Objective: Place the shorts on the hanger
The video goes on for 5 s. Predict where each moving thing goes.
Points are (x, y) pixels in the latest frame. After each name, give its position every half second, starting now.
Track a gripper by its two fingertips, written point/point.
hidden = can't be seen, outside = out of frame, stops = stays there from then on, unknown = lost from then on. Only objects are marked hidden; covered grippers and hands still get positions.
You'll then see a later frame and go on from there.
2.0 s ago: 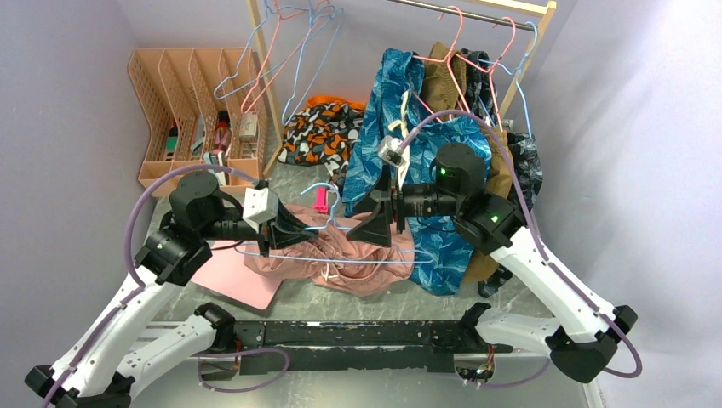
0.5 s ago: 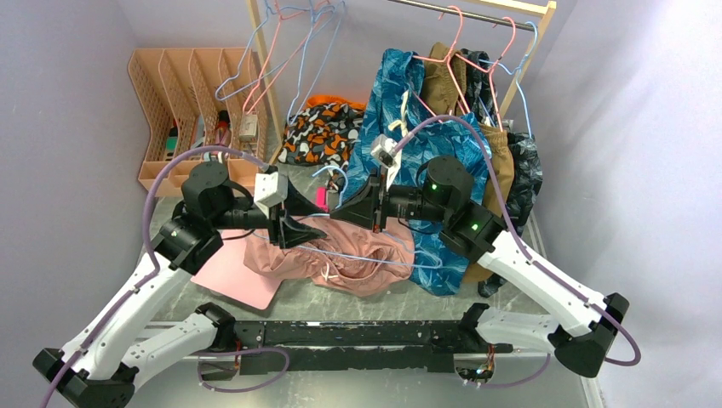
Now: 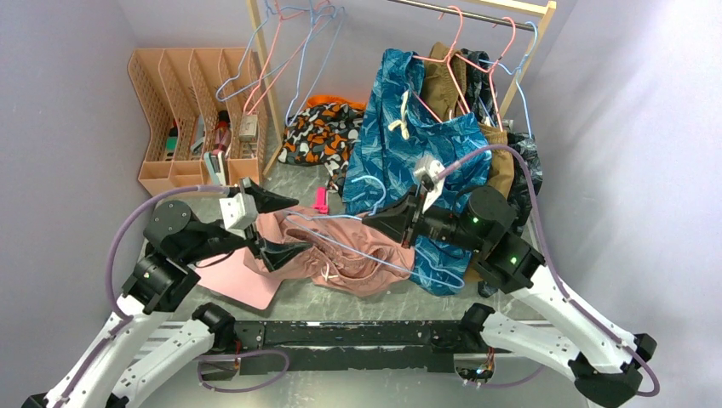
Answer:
light blue wire hanger: (370, 240) (368, 248) (362, 246) (361, 244) (361, 242) (361, 241) (371, 243) (385, 246) (399, 250) stops
robot's left gripper: (299, 202)/(312, 241) (329, 209)/(324, 246) (338, 223)/(332, 249) (339, 235)/(339, 235) (339, 232)/(339, 232) (339, 232)/(339, 232) (339, 212)/(336, 247) (286, 203)/(312, 220) (272, 246)/(298, 239) (273, 244)/(293, 235) (268, 234)/(287, 226)
robot's right gripper: (363, 217)/(363, 217) (358, 229)/(358, 229) (352, 229)/(352, 229) (351, 228)/(351, 228) (352, 227)/(356, 211) (349, 220)/(351, 216) (351, 219)/(351, 219) (386, 215)/(386, 214) (391, 224)/(392, 223) stops

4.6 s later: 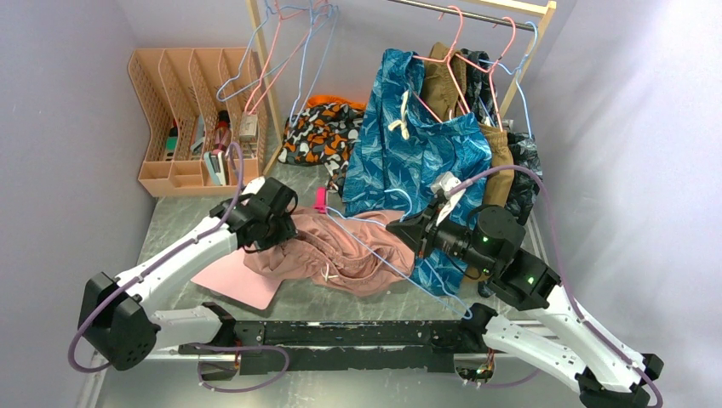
pink drawstring shorts: (334, 252) (334, 252) (334, 252) (334, 252) (332, 250) (328, 246) (327, 247) (326, 246) (324, 246) stops
light blue wire hanger: (399, 250) (399, 250) (399, 250) (399, 250) (401, 246) (404, 239) (391, 240) (390, 238) (376, 246) (357, 243) (345, 235)
robot's left gripper: (273, 244)/(291, 236) (267, 226)/(287, 218) (275, 242)/(291, 235) (272, 250)/(293, 243) (284, 247)/(285, 247) (289, 209)/(289, 209) (296, 209)/(297, 209) (296, 210)/(297, 210) (298, 208)/(299, 208) (298, 202)/(299, 203) (301, 201)/(302, 201)
robot's right gripper: (388, 224)/(388, 224) (388, 224)/(388, 224) (390, 224)/(390, 224) (390, 224)/(391, 224) (390, 225)/(390, 225) (397, 215)/(397, 214) (381, 217)/(381, 217) (382, 215)/(382, 215) (361, 227)/(361, 227) (341, 221)/(341, 221) (334, 210)/(334, 210)

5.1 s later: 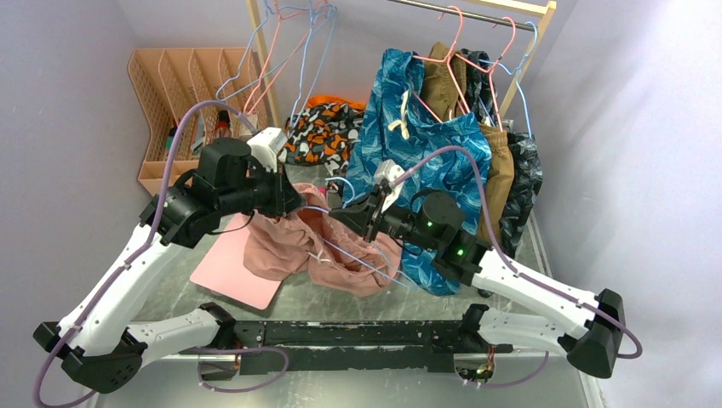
pink drawstring shorts: (318, 243) (315, 241) (314, 241) (312, 241) (311, 242) (311, 241) (311, 239) (314, 247) (316, 256) stops
light blue wire hanger: (342, 233) (333, 230) (332, 229) (330, 228) (328, 228) (338, 228) (352, 229) (365, 237) (368, 243) (363, 243) (358, 243)
robot's left gripper: (304, 202)/(305, 202) (313, 200)/(314, 201) (314, 199)/(320, 201) (293, 190)/(320, 198) (273, 182)/(299, 193) (225, 186)/(254, 204) (241, 147)/(265, 187) (305, 174)/(306, 225) (331, 195)/(326, 229) (337, 214)/(334, 234) (341, 225)/(340, 229)
robot's right gripper: (330, 210)/(330, 210) (320, 206)/(320, 206) (317, 204)/(318, 203) (319, 201)/(319, 200) (315, 200)/(315, 199) (346, 198)/(346, 198) (368, 205)/(368, 205) (385, 223)/(386, 223) (384, 227)/(384, 226) (370, 223)/(370, 223) (368, 223)/(368, 222)

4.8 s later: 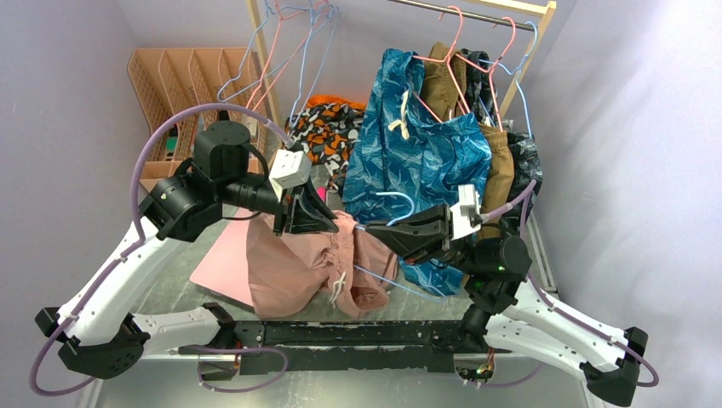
pink drawstring shorts: (314, 261) (313, 260) (311, 259) (310, 259) (311, 257) (310, 263) (310, 267) (309, 270) (308, 273) stops
robot's left gripper: (339, 225)/(338, 229) (348, 221)/(346, 232) (365, 234)/(364, 239) (369, 224)/(358, 262) (334, 209)/(331, 258) (342, 215)/(343, 252) (343, 230)/(343, 251) (351, 243)/(350, 251) (345, 251)/(345, 252) (343, 249)/(343, 250) (348, 240)/(348, 250)
robot's right gripper: (368, 223)/(368, 223) (364, 220)/(364, 220) (363, 222)/(363, 221) (366, 221)/(366, 221) (368, 220)/(368, 220) (362, 226)/(362, 225) (359, 231)/(359, 230) (357, 232)/(357, 232) (371, 227)/(371, 210) (360, 221)/(365, 207) (360, 219)/(360, 219)

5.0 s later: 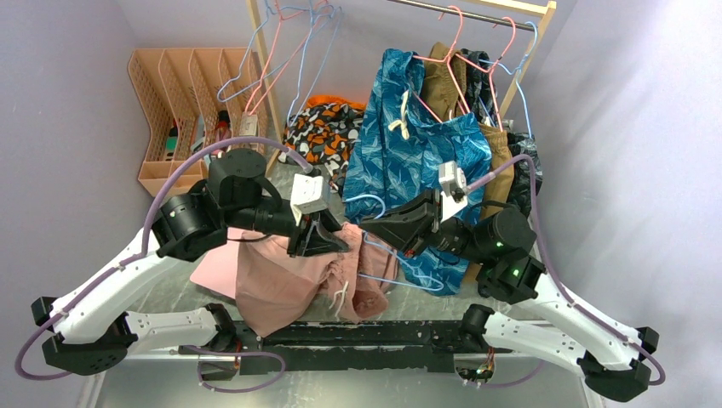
pink drawstring shorts: (307, 276) (308, 274) (309, 273) (306, 267) (294, 256) (292, 255) (292, 254) (296, 258) (302, 263) (321, 250) (335, 243)
light blue wire hanger: (346, 248) (339, 245) (332, 241) (312, 229) (272, 204) (271, 197) (272, 195) (289, 213) (307, 231) (324, 226) (323, 215)
robot's left gripper: (349, 240)/(348, 250) (356, 239)/(354, 255) (359, 252)/(359, 253) (320, 227)/(321, 228) (266, 198)/(267, 199) (265, 191)/(266, 192) (266, 190)/(267, 191) (272, 211)/(272, 212) (290, 236)/(290, 238) (319, 233)/(320, 234) (308, 204)/(309, 205)
robot's right gripper: (360, 219)/(360, 219) (358, 221)/(358, 221) (357, 224)/(357, 224) (390, 214)/(405, 184) (372, 222)/(396, 213) (352, 218)/(374, 217) (357, 220)/(358, 220) (387, 193)/(387, 193) (409, 197)/(409, 197) (385, 192)/(385, 192) (381, 135)/(381, 135)

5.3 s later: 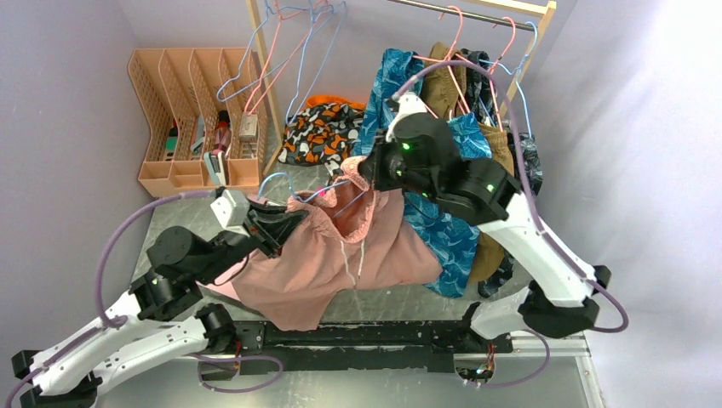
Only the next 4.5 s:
pink drawstring shorts: (334, 249) (332, 208) (322, 232) (326, 245) (327, 245) (327, 245) (327, 256) stops
light blue wire hanger: (310, 210) (299, 192) (315, 205) (331, 226) (330, 218) (328, 213) (335, 229) (335, 240) (329, 234) (327, 230)
robot's left gripper: (307, 207)/(308, 208) (296, 183)/(297, 184) (310, 209)/(311, 209) (333, 234)/(333, 235) (327, 214)/(328, 215) (329, 208)/(330, 209) (330, 230)/(331, 231) (325, 244)/(325, 245) (319, 234)/(319, 235) (319, 230)/(320, 231)
robot's right gripper: (361, 167)/(361, 167) (380, 135)/(380, 135) (349, 185)/(349, 185) (380, 156)/(380, 156) (371, 179)/(371, 179) (351, 182)/(372, 186) (373, 201)/(397, 189) (375, 224)/(392, 209) (379, 242)/(399, 229) (373, 229)/(386, 221)

